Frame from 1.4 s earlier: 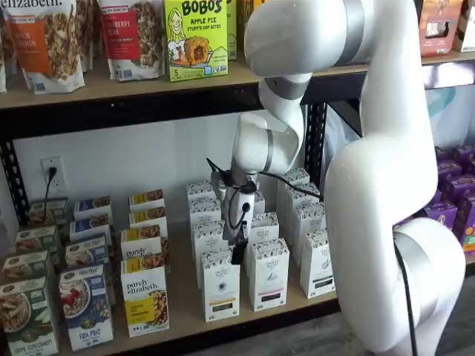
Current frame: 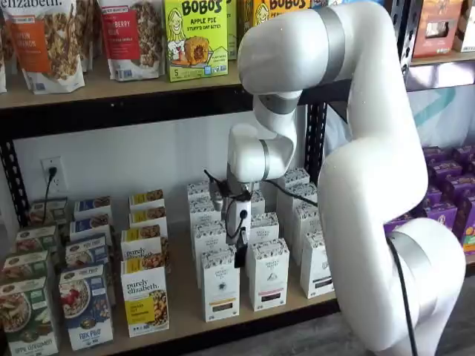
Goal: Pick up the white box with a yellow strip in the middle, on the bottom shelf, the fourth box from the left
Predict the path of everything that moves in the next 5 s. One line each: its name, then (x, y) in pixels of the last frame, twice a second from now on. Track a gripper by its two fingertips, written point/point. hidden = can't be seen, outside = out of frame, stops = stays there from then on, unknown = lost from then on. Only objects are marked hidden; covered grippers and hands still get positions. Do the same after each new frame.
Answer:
gripper: (239, 263)/(231, 242) (233, 265)/(226, 245) (227, 269)/(220, 248) (223, 267)/(217, 246) (222, 267)/(215, 247) (222, 269)/(216, 249) (223, 270)/(217, 250) (225, 271)/(219, 251) (226, 272)/(220, 252) (223, 273)/(218, 256) (220, 274)/(215, 258)

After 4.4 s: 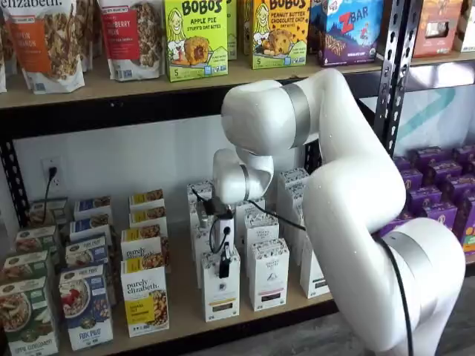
white box with yellow strip: (221, 284) (221, 284) (221, 284) (221, 283) (222, 286) (223, 290) (224, 297) (225, 304) (229, 301) (233, 296) (236, 291)
gripper: (223, 272)/(218, 255) (221, 274)/(216, 258) (220, 275)/(215, 258) (219, 274)/(215, 262) (219, 275)/(216, 263) (220, 278)/(216, 266) (222, 285)/(218, 272) (224, 292)/(220, 278) (225, 293)/(220, 278) (230, 284)/(225, 269) (236, 274)/(231, 259)

